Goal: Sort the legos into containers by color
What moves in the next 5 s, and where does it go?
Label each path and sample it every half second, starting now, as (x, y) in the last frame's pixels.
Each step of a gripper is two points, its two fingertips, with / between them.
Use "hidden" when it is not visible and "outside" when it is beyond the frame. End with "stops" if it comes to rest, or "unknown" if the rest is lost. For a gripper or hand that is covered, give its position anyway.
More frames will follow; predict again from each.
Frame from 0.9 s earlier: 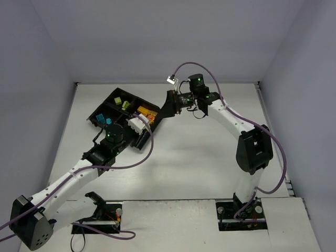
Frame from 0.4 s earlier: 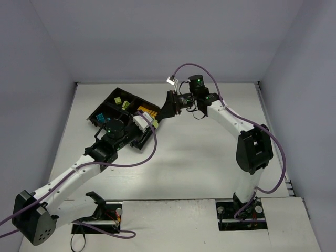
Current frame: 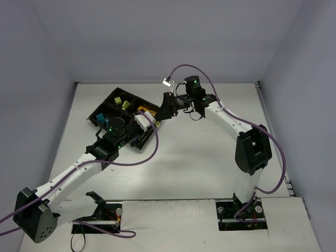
lime green lego piece: (156, 124) (158, 123) (187, 106) (190, 108) (191, 109) (184, 109) (177, 112) (174, 118) hidden hidden (141, 102)
robot's left gripper: (150, 119)/(154, 124) (150, 119)/(154, 124) (139, 121)/(144, 125) (108, 108)/(114, 107) (103, 119)/(113, 117) (111, 106)/(124, 102) (152, 109)/(161, 108) (165, 116)/(173, 117) (171, 120)/(177, 120) (172, 120)/(175, 120) (136, 98)/(139, 97)
robot's right gripper: (153, 120)/(155, 119) (154, 121)/(155, 120) (185, 104)/(187, 104) (187, 107)/(190, 107) (189, 107)/(193, 107) (175, 116)/(179, 112) (176, 115)/(179, 109) (172, 123)/(174, 116) (171, 123)/(173, 116) (170, 126)/(175, 112) (184, 117)/(197, 105)

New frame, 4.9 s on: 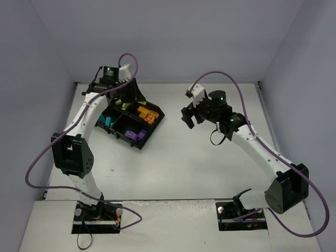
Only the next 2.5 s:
lime green lego piece: (142, 102) (134, 102) (129, 102) stops
lime green lego brick: (125, 105) (118, 104) (113, 103) stops
robot's left gripper: (142, 101)/(145, 100) (122, 98)/(126, 97) (114, 93)/(126, 92) (88, 86)/(107, 83) (65, 137)/(88, 131) (67, 149)/(88, 142)
robot's right gripper: (182, 118)/(194, 106) (185, 116)/(202, 107) (193, 113)/(212, 110) (213, 102)/(234, 105) (220, 106)/(244, 108) (222, 116)/(245, 118)

